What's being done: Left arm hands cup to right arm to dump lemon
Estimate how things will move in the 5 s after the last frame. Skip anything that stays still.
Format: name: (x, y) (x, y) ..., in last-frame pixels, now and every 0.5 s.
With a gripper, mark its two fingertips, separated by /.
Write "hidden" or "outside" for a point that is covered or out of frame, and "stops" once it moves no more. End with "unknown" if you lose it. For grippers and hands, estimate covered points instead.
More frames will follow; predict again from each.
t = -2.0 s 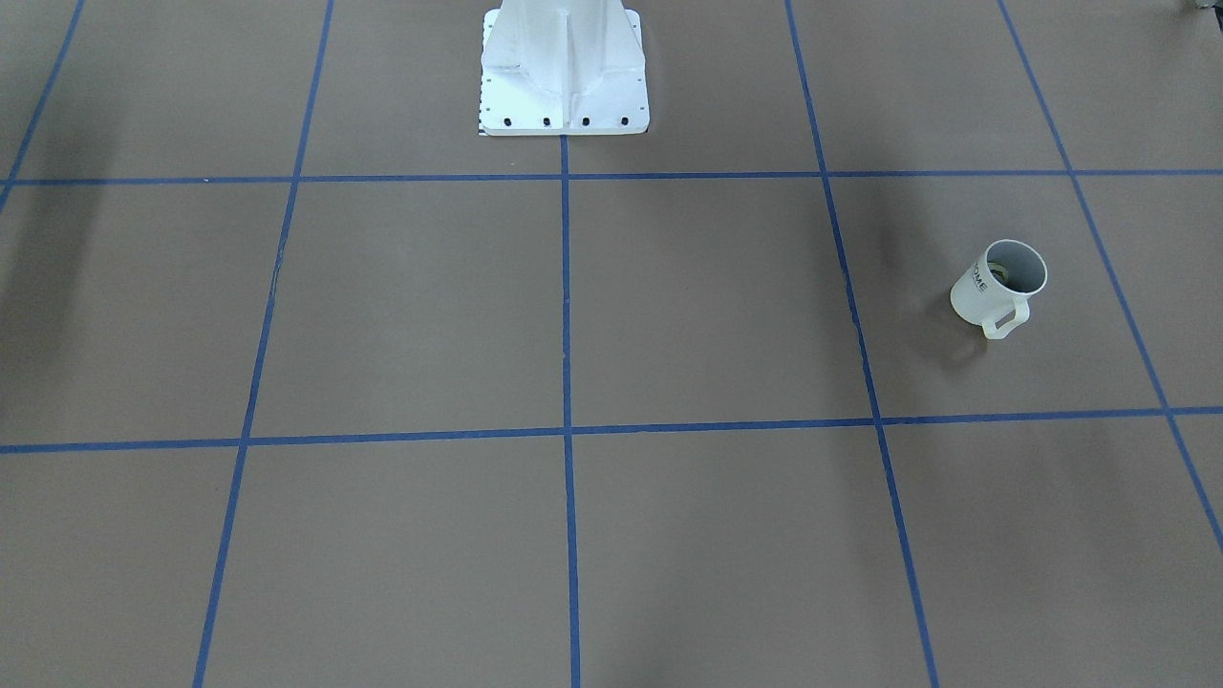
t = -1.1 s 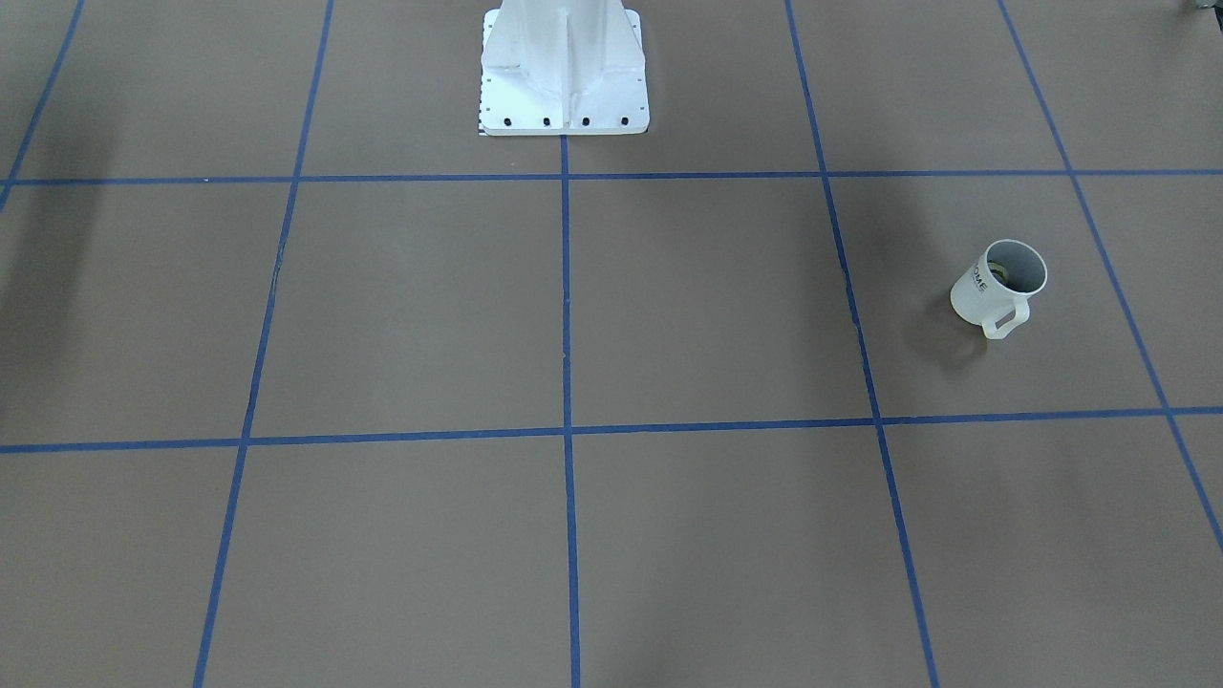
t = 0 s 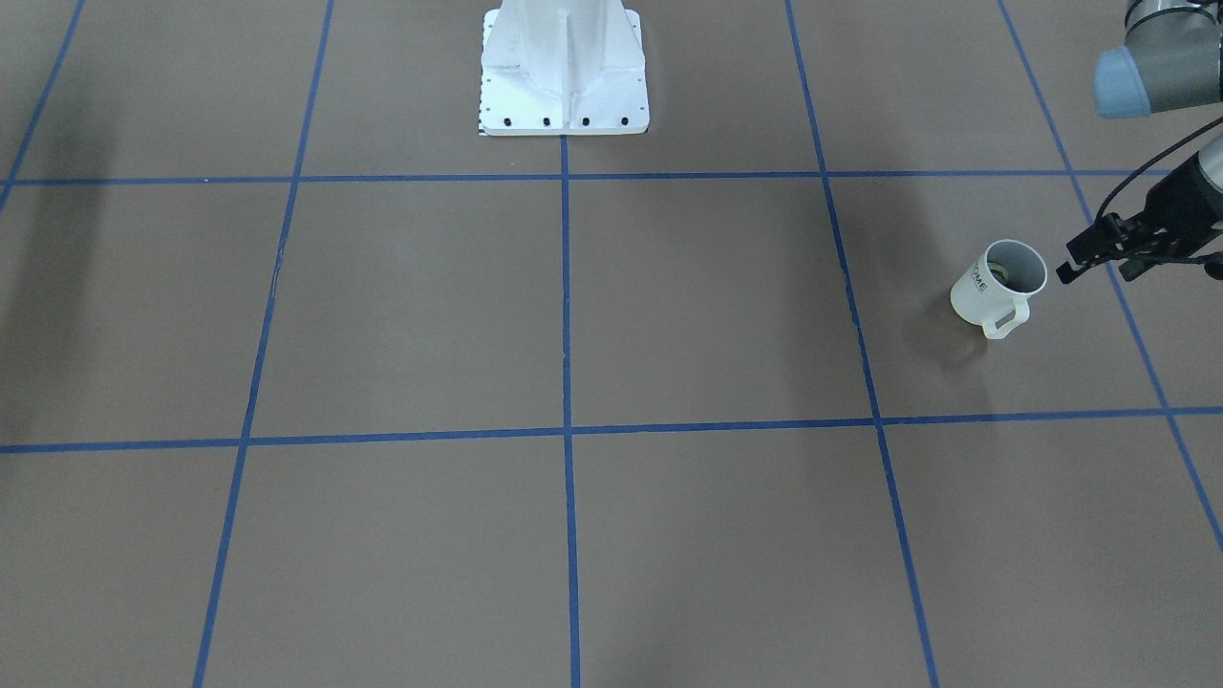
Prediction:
white HOME mug: (997, 289) (997, 289) (997, 289) (997, 290) (994, 301) (992, 311) (912, 337) (777, 371) (706, 370) (635, 369) (585, 358)
yellow-green lemon slices: (996, 277) (996, 277) (996, 277) (996, 277) hidden hidden (906, 330) (770, 365) (699, 366) (627, 367) (577, 356)
robot's left gripper: (1120, 279)/(1061, 280) (1092, 270)/(1033, 273) (1051, 266)/(994, 266) (1028, 273)/(1014, 273) (1054, 286)/(1052, 286) (1039, 288)/(1037, 289) (952, 301)/(949, 303) (789, 335)/(788, 337) (704, 328)/(702, 331) (662, 330)/(660, 332) (616, 332)/(614, 334)
robot's right gripper: outside outside outside outside outside outside outside (171, 320)/(76, 366) (412, 308)/(328, 352) (493, 254)/(415, 301) (515, 245)/(440, 286)

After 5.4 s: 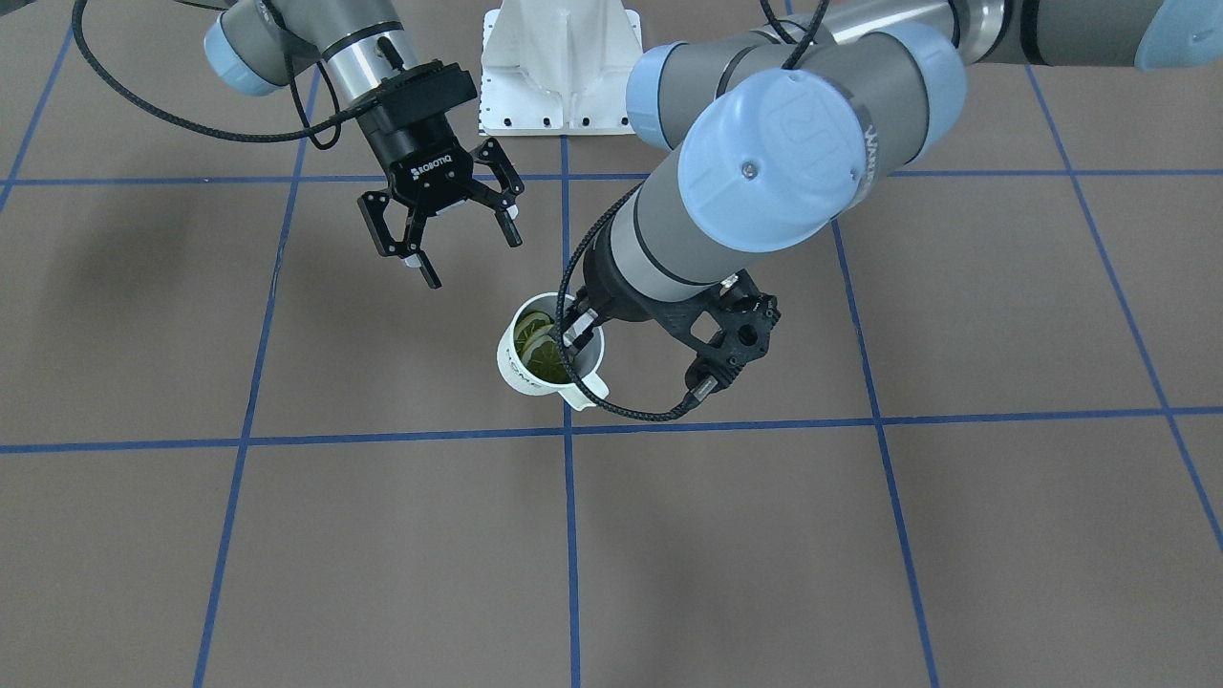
white HOME mug: (548, 350) (529, 321) (509, 293) (489, 265) (482, 256) (475, 251) (463, 256) (450, 262) hidden hidden hidden
yellow-green lemon slices: (541, 348) (520, 320) (499, 291) (478, 263) (472, 252) (466, 246) (456, 254) (446, 261) hidden hidden hidden
robot's left gripper: (577, 312)/(575, 315) (546, 284)/(544, 286) (529, 259)/(527, 262) (519, 235)/(516, 237) (511, 223)/(508, 225) (511, 223)/(508, 225) (534, 210)/(483, 242) (575, 225)/(502, 269) (622, 265)/(553, 307) (645, 277)/(581, 319) (648, 278)/(585, 320)
robot's right gripper: (516, 246)/(442, 286) (517, 247)/(443, 287) (518, 247)/(444, 286) (517, 247)/(443, 287) (517, 248)/(443, 287) (516, 248)/(444, 286) (517, 249)/(451, 284) (494, 262)/(426, 295) (277, 311)/(189, 329) (31, 314)/outside outside

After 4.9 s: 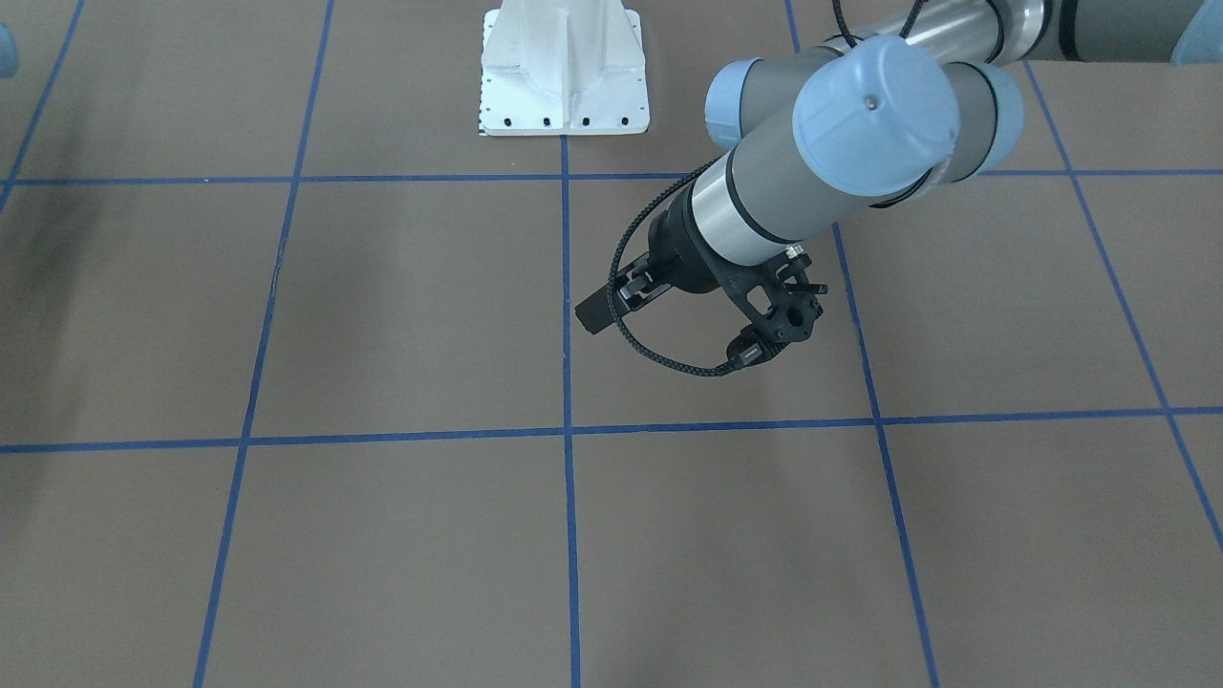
robot's left gripper: (649, 279)/(585, 320) (647, 277)/(583, 319) (649, 278)/(586, 320) (649, 277)/(586, 318) (655, 282)/(591, 324) (653, 283)/(588, 325) (646, 280)/(580, 321) (646, 280)/(578, 321) (639, 277)/(570, 317) (629, 271)/(558, 310) (619, 265)/(545, 303)

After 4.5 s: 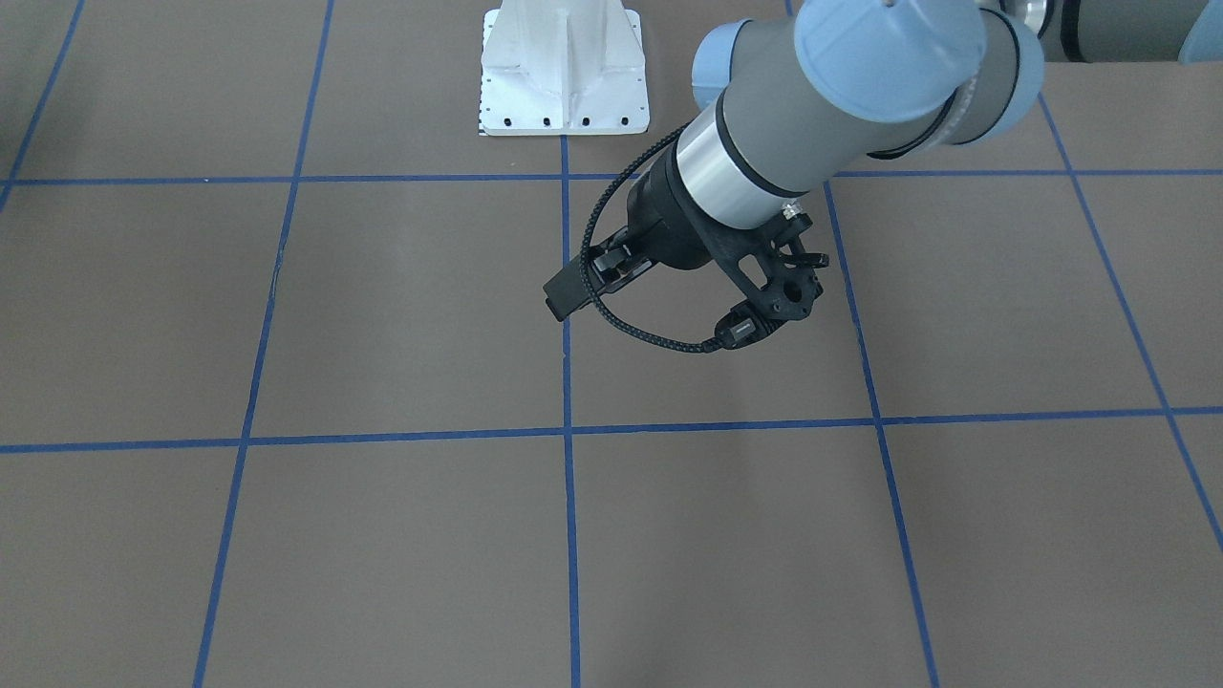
robot's right gripper: outside outside outside outside outside outside outside outside outside outside (211, 421)/(103, 432)

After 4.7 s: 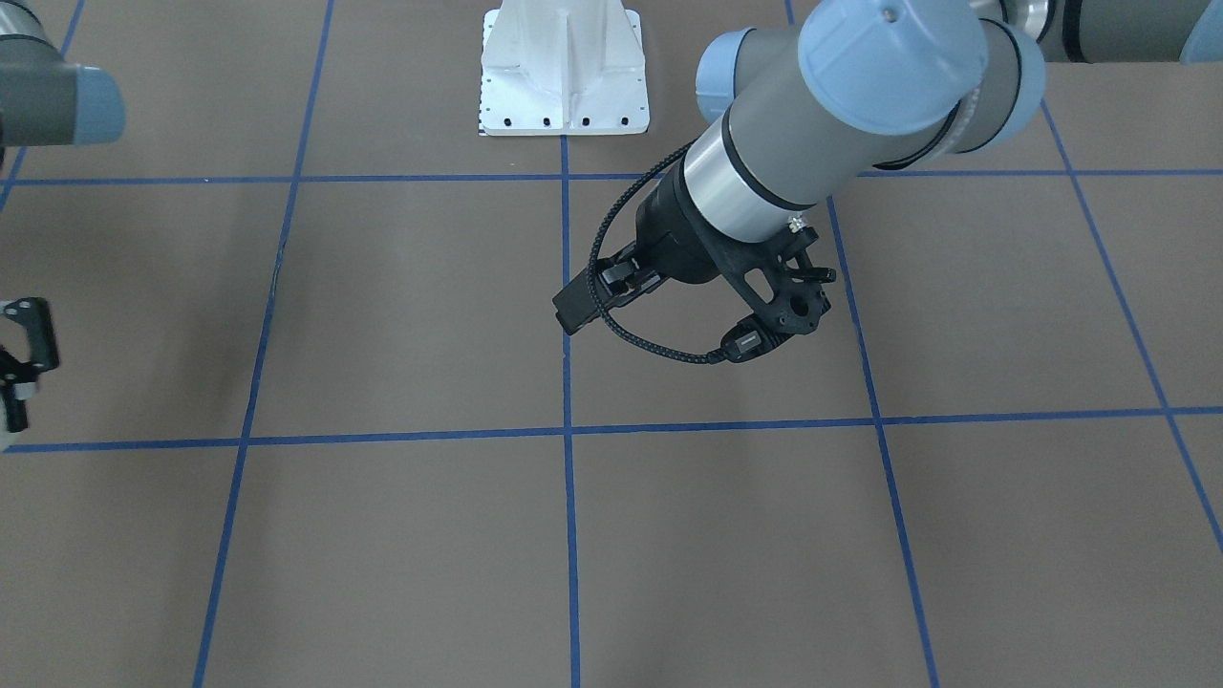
white HOME mug: hidden hidden hidden (419, 317) (435, 309) (453, 301) (457, 298) stops
robot's left gripper: (639, 288)/(567, 324) (641, 292)/(568, 328) (635, 290)/(562, 325) (612, 278)/(536, 307) (583, 265)/(503, 284) (553, 267)/(472, 284) (543, 278)/(469, 295) (531, 284)/(471, 298) (519, 284)/(475, 295) (512, 287)/(483, 294) (500, 291)/(496, 292)
robot's right gripper: (8, 435)/outside (285, 403)/(185, 411) (392, 361)/(304, 369) (450, 338)/(367, 349) (479, 325)/(400, 335) (489, 319)/(411, 329) (491, 316)/(414, 326) stops

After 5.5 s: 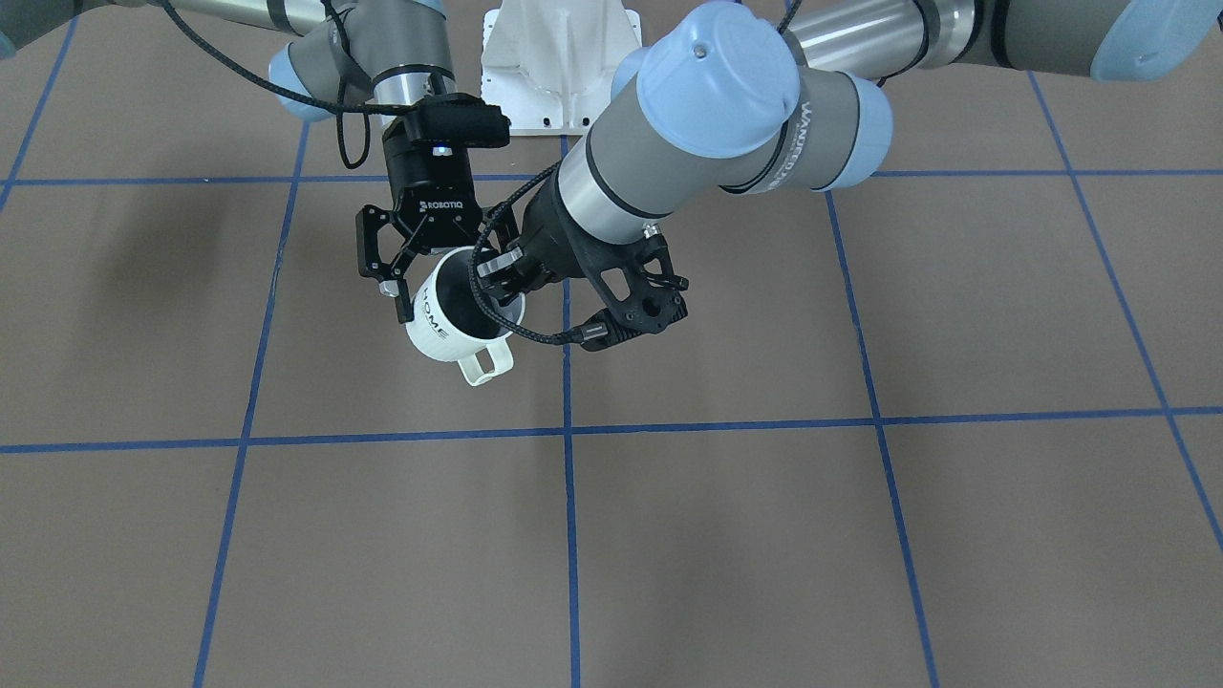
white HOME mug: (464, 312) (558, 377) (651, 443) (755, 494) (907, 478) (1059, 463) (1091, 408) (1055, 331) (1041, 320) (1028, 312) (1015, 305)
robot's left gripper: (506, 299)/(502, 300) (556, 354)/(551, 356) (642, 422)/(638, 424) (804, 483)/(800, 485) (1005, 505)/(1001, 506) (1135, 478)/(1131, 478) (1139, 375)/(1135, 376) (1092, 317)/(1089, 317) (1056, 298)/(1053, 298) (1060, 290)/(1031, 293) (1090, 280)/(1027, 280)
robot's right gripper: (499, 311)/(411, 323) (498, 311)/(410, 323) (491, 316)/(403, 327) (442, 357)/(349, 377) (312, 393)/(210, 427) (158, 369)/(54, 396) (48, 315)/outside (13, 290)/outside (5, 285)/outside (7, 277)/outside outside

